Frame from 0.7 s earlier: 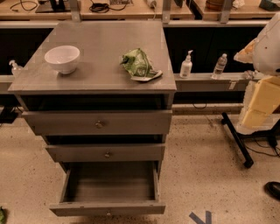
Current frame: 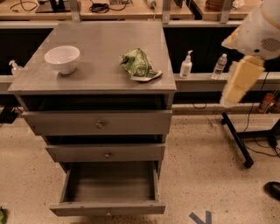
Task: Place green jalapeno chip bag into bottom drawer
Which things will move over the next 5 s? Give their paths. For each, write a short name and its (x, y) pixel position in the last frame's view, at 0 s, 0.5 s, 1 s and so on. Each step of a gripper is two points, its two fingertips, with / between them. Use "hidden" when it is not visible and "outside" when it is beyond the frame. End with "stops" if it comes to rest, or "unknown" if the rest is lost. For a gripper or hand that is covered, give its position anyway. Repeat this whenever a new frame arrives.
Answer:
green jalapeno chip bag: (140, 66) (140, 66) (140, 66) (140, 66) (140, 66) (140, 66) (140, 66) (139, 65) (135, 61) (131, 63) (131, 81)
robot gripper with yellow fingers: (227, 104)/(223, 44) (205, 86)/(205, 44) (183, 67)/(187, 43) (164, 56)/(171, 44) (158, 56)/(165, 46) (140, 64)/(146, 52) (128, 70)/(134, 55) (125, 72)/(129, 61) (130, 67)/(131, 61) (132, 68)/(133, 63) (133, 86)/(134, 81)

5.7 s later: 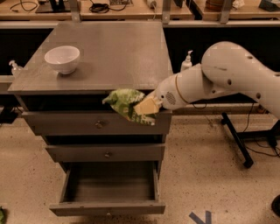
green jalapeno chip bag: (130, 106) (126, 113) (122, 132) (117, 147) (119, 153) (126, 156) (132, 167) (133, 173) (134, 178) (133, 180) (131, 180)
robot gripper with yellow fingers: (135, 110)/(135, 105) (131, 117)/(133, 111) (128, 136)/(130, 130) (123, 152)/(125, 146) (125, 159)/(127, 152) (131, 162)/(134, 155) (137, 172)/(138, 165) (138, 178)/(139, 171) (138, 183)/(140, 176) (138, 185)/(139, 178) (135, 184)/(136, 178)

